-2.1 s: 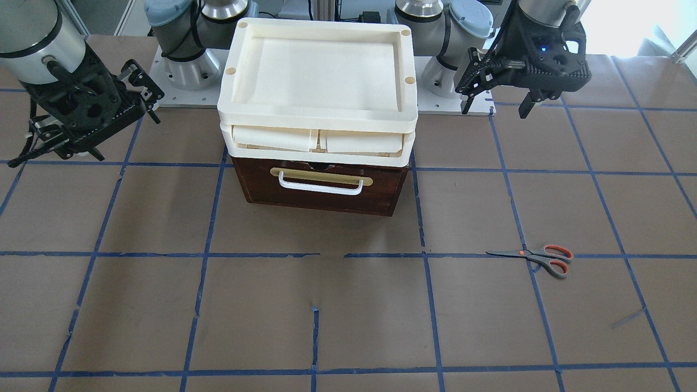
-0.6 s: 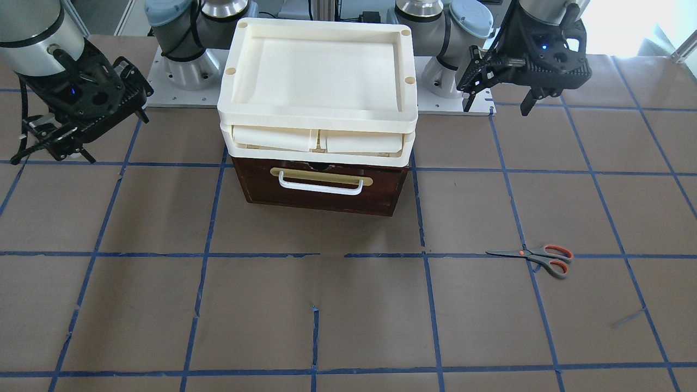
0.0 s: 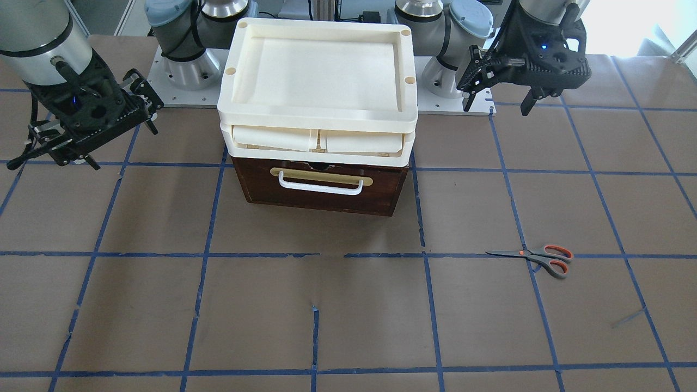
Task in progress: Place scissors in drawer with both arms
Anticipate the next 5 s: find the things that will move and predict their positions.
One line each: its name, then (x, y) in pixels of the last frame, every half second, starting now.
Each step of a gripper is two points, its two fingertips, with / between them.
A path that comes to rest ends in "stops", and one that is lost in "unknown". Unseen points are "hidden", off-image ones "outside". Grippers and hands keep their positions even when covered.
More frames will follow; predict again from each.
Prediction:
robot's left gripper: (518, 113)/(465, 109) (518, 113)/(465, 109) (519, 117)/(467, 111) (524, 153)/(476, 139) (555, 211)/(515, 187) (559, 246)/(530, 215) (554, 256)/(536, 222) (547, 260)/(536, 225) (539, 264)/(531, 230) (533, 267)/(525, 238) (534, 264)/(529, 244)
robot's right gripper: (153, 133)/(99, 165) (160, 149)/(100, 174) (170, 142)/(106, 153) (174, 142)/(112, 148) (202, 172)/(143, 189) (245, 204)/(196, 236) (277, 214)/(244, 255) (301, 200)/(280, 242) (312, 186)/(297, 227) (310, 180)/(296, 220) (308, 177)/(295, 216)

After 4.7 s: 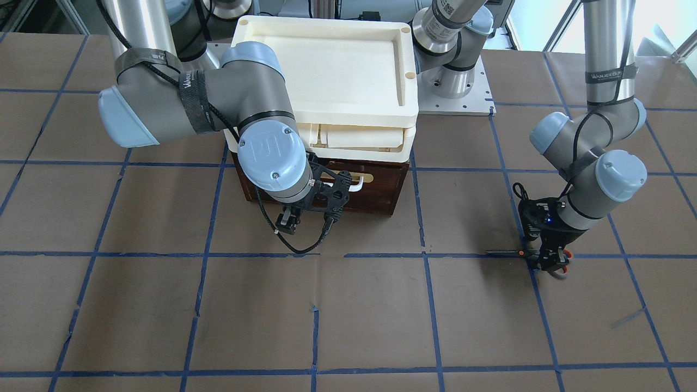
scissors with orange-grey handles: (541, 258) (543, 257) (544, 257) (544, 257) (550, 257) (558, 257) (559, 255) (559, 252) stops
wooden drawer with white handle: (320, 167) (320, 167) (320, 168) (319, 172) (319, 176) (318, 181) (317, 188) (316, 194) (315, 200) (314, 203) (313, 207)
robot's left gripper: (532, 266)/(526, 240) (534, 261)/(530, 249) (535, 261)/(532, 249) (536, 261)/(533, 250) (540, 262)/(536, 251) (549, 262)/(544, 251) (550, 261)/(545, 249) (547, 257)/(542, 244) stops
robot's right gripper: (309, 179)/(296, 218) (308, 178)/(295, 217) (307, 181)/(293, 220) (305, 193)/(291, 233) (304, 201)/(291, 241) (303, 212)/(290, 253) (305, 225)/(291, 267) (303, 237)/(288, 280) (299, 245)/(284, 288) (299, 253)/(283, 298) (298, 259)/(283, 304)

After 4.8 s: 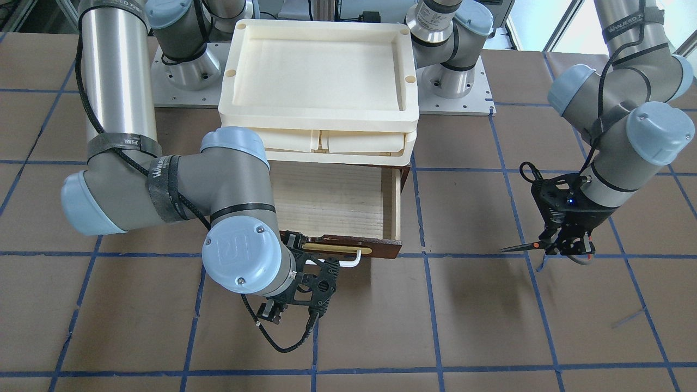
scissors with orange-grey handles: (560, 247) (562, 247) (563, 246) (565, 244) (529, 234) (469, 218) (417, 211) (370, 210) (338, 210) (337, 214) (335, 217)
robot's left gripper: (547, 252)/(541, 240) (549, 252)/(543, 239) (549, 250)/(543, 238) (551, 249)/(545, 237) (547, 239)/(541, 226) (473, 223)/(469, 209) (380, 204)/(378, 190) (336, 210)/(334, 196) (329, 214)/(327, 200) (327, 215)/(325, 201) (328, 222)/(325, 191)
robot's right gripper: (298, 258)/(283, 303) (298, 263)/(282, 308) (297, 270)/(281, 316) (296, 265)/(278, 311) (287, 257)/(267, 306) (213, 211)/(176, 261) (153, 150)/(100, 182) (128, 145)/(65, 159) (129, 145)/(64, 151) (144, 144)/(80, 149) (149, 143)/(85, 148)

